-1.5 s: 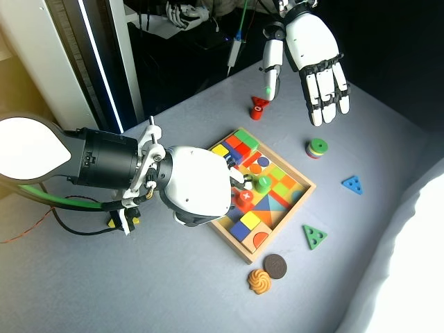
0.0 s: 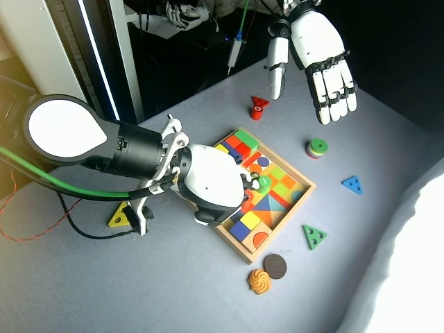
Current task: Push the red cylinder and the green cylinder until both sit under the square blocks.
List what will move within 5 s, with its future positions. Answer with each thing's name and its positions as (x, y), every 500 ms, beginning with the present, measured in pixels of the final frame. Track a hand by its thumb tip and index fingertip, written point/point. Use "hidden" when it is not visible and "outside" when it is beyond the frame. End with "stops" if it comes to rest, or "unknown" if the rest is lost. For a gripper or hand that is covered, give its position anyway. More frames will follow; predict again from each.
red cylinder with plus sign: (245, 198) (245, 198) (245, 198) (245, 199) (242, 201) (234, 204) (214, 208) (212, 206) (212, 205) (211, 205) hidden
left robot hand: (238, 162)/(256, 185) (237, 164)/(257, 186) (235, 167)/(257, 186) (231, 171)/(251, 190) (226, 175)/(247, 194) (216, 180)/(237, 199) (191, 185)/(214, 205) (189, 182)/(212, 201) (189, 181)/(212, 199) (195, 176)/(217, 196) (231, 166)/(249, 186)

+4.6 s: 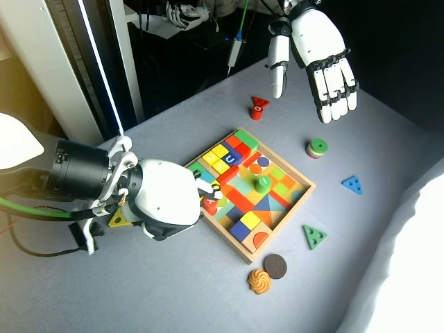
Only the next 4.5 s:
green cylinder: (263, 184) (263, 184) hidden hidden hidden hidden hidden (222, 198) (219, 196) hidden
left robot hand: (198, 174)/(219, 195) (239, 164)/(256, 183) (258, 151)/(270, 172) (260, 156)/(271, 178) (253, 161)/(264, 181) (236, 166)/(249, 187) (220, 171)/(234, 192) (207, 173)/(222, 194) (198, 171)/(214, 192) (225, 145)/(246, 169)
right robot hand: (277, 96)/(326, 122) (278, 96)/(327, 121) (279, 96)/(328, 121) (278, 96)/(327, 121) (278, 96)/(327, 121) (278, 96)/(328, 121) (278, 95)/(328, 120) (278, 95)/(329, 120) (280, 94)/(332, 119) (282, 94)/(334, 117)

